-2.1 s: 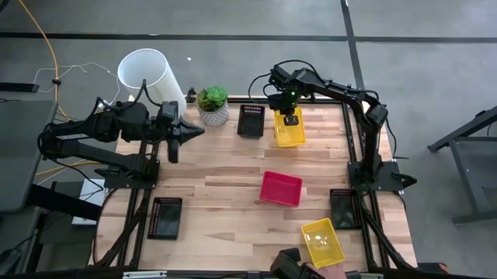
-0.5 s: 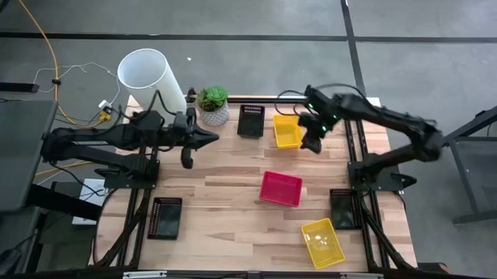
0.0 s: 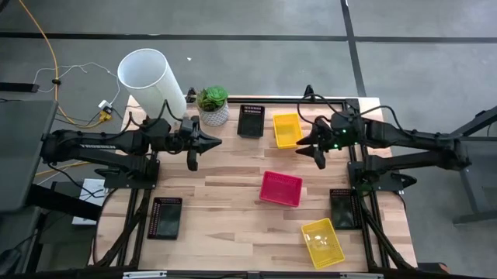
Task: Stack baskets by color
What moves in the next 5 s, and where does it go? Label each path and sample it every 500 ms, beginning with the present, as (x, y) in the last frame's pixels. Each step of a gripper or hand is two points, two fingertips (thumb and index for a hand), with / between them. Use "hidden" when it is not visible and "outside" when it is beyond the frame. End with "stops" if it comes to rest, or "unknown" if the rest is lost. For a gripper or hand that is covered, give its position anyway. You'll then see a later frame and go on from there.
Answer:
yellow plastic basket: (322, 243) (322, 243) (322, 243) (322, 243) (322, 243) (322, 248) (300, 193) (292, 160) (289, 136) (288, 129) (287, 132)
robot's right gripper: (296, 151)/(297, 144) (290, 145)/(290, 138) (315, 194)/(314, 186) (315, 224)/(313, 213) (318, 233)/(315, 219) (318, 228)/(318, 227) (304, 186)/(304, 185) (294, 104)/(294, 103) (287, 111)/(287, 111) (287, 115)/(287, 115) (286, 116)/(286, 115)

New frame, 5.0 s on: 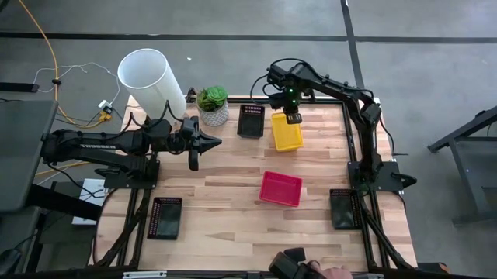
black plastic basket: (165, 219) (165, 219) (165, 219) (165, 219) (165, 219) (165, 219) (165, 219) (165, 219) (165, 219) (164, 220) (183, 218)
robot's left gripper: (222, 142)/(222, 142) (222, 142)/(222, 142) (220, 141)/(220, 141) (214, 134)/(214, 134) (214, 134)/(214, 134) (213, 157)/(213, 161) (181, 191)/(180, 201) (172, 195)/(170, 205) (171, 196)/(169, 206) (171, 200)/(170, 205) (181, 204)/(181, 205)
robot's right gripper: (286, 116)/(286, 114) (291, 113)/(291, 104) (300, 115)/(300, 112) (299, 137)/(299, 137) (294, 132)/(294, 132) stops

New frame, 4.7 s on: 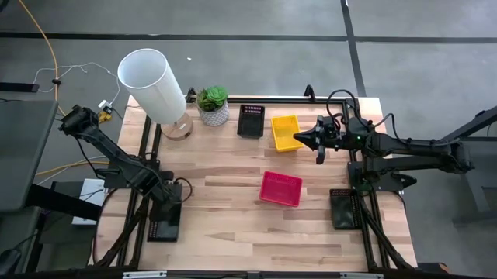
black plastic basket: (164, 221) (192, 216) (242, 161) (250, 129) (248, 122) stops
hand on the left: outside outside outside (211, 273)/(217, 260) (209, 262)/(219, 246) (210, 259)/(220, 242) (210, 260)/(220, 239) outside outside outside outside
robot's left gripper: (170, 203)/(169, 204) (194, 198)/(194, 198) (241, 142)/(241, 142) (253, 109)/(253, 109) (250, 103)/(250, 103) (252, 105)/(252, 105) (255, 97)/(254, 105) (267, 90)/(267, 97) (260, 125)/(258, 130) (221, 141)/(221, 141) (209, 144)/(209, 144)

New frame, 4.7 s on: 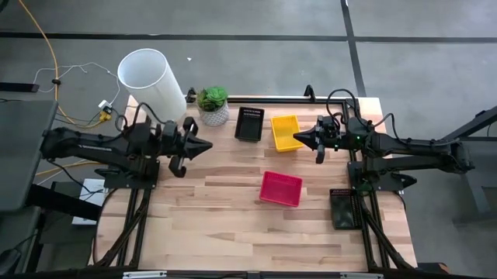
black plastic basket: (346, 209) (346, 209) (346, 209) (346, 209) (345, 208) (343, 203) (339, 201) (339, 201) (337, 202) (318, 187) (288, 157)
robot's right gripper: (293, 135)/(293, 135) (293, 135)/(293, 135) (295, 132)/(295, 132) (315, 156)/(315, 155) (332, 193)/(335, 184) (336, 196)/(339, 188) (330, 188)/(332, 180) (336, 187)/(339, 179) (332, 188)/(332, 187) (322, 170)/(322, 170) (274, 127)/(274, 127)

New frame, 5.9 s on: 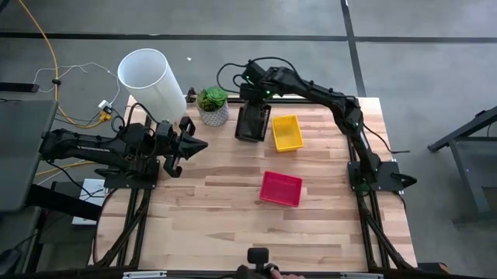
robot's left gripper: (207, 145)/(207, 145) (207, 144)/(207, 144) (207, 144)/(207, 144) (208, 144)/(208, 144) (208, 144)/(208, 144) (209, 145)/(209, 145) (209, 144)/(209, 144) (209, 144)/(209, 144) (209, 144)/(209, 144) (193, 147)/(193, 147) (186, 155)/(186, 155)
robot's right gripper: (249, 104)/(249, 104) (251, 108)/(251, 108) (251, 112)/(250, 104) (267, 117)/(267, 110) (274, 124)/(274, 122) (281, 125)/(281, 125) (292, 140)/(292, 140) (295, 134)/(295, 134) stops

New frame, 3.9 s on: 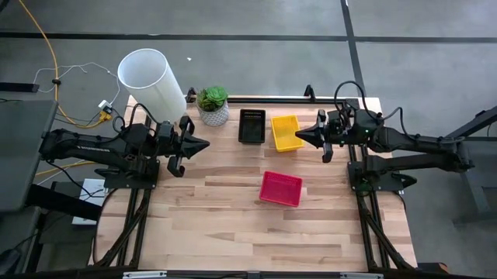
robot's left gripper: (209, 144)/(209, 144) (200, 146)/(200, 146) (183, 152)/(183, 152) (193, 169)/(193, 169) (195, 162)/(195, 162) stops
robot's right gripper: (296, 133)/(296, 133) (296, 134)/(296, 134) (296, 134)/(296, 134) (296, 138)/(296, 138) (296, 139)/(296, 139) (297, 144)/(297, 144) (313, 150)/(313, 150) (319, 147)/(319, 147) (312, 154)/(312, 154) (312, 159)/(312, 159) (312, 165)/(312, 165)

